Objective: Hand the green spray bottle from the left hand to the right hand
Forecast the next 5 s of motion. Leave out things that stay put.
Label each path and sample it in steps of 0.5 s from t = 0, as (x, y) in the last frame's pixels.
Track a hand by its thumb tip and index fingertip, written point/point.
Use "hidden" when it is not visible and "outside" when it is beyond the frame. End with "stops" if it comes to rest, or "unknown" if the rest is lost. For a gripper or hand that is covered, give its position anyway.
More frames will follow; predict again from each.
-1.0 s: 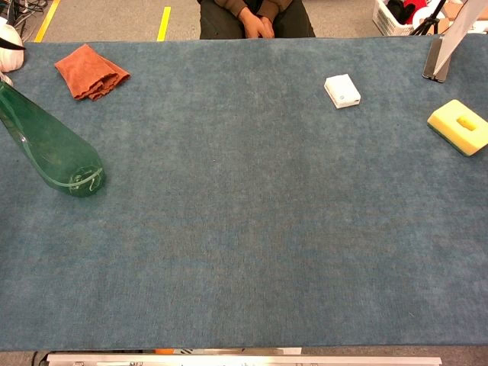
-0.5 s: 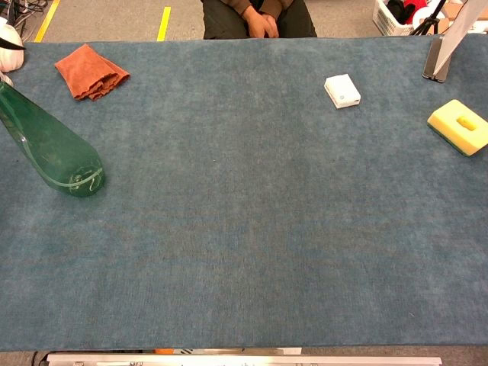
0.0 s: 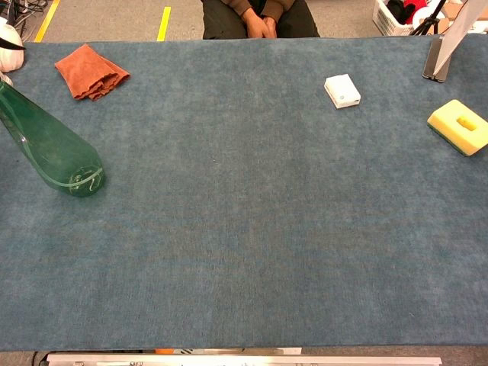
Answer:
green spray bottle: (46, 137) (46, 137) (46, 137) (46, 137) (50, 135) (55, 128) (68, 110) (103, 97) (143, 92) (152, 88) (154, 85)
left robot hand: outside (5, 157)/(2, 95) (41, 162)/(45, 97) (53, 168)/(57, 104) (71, 169)/(73, 110) (81, 158)/(87, 122) (98, 141)/(102, 106) (133, 136)/(135, 96) (169, 135)/(167, 95) (178, 130)/(172, 91) (181, 126)/(172, 87)
right robot hand: outside outside outside outside outside outside (433, 85)/(454, 0) (336, 71)/(349, 0) (254, 55)/(276, 0) (193, 51)/(222, 0) (149, 47)/(185, 0)

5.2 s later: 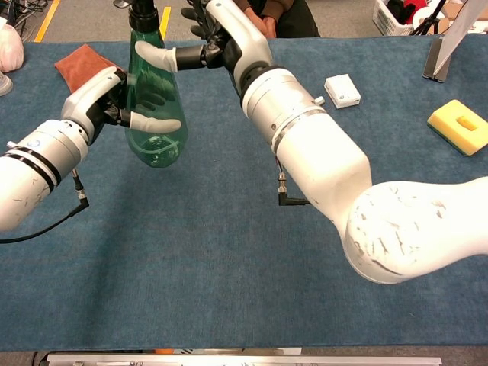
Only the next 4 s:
green spray bottle: (152, 84) (149, 82) (146, 79) (146, 76) (145, 75) (144, 72) (156, 63) (191, 61) (246, 73)
left robot hand: (180, 124)/(171, 86) (179, 122)/(167, 84) (176, 119)/(162, 81) (175, 117)/(162, 80) (173, 117)/(160, 73) (167, 114)/(151, 56) (150, 104)/(131, 35) (127, 97)/(109, 23) (116, 108)/(103, 29)
right robot hand: (136, 46)/(175, 0) (120, 33)/(150, 0) (116, 22)/(132, 0) (117, 10)/(128, 0) (122, 4)/(132, 0) (130, 0)/(140, 0) (152, 0)/(161, 0) (194, 0)/(200, 0) (250, 0)/(256, 0)

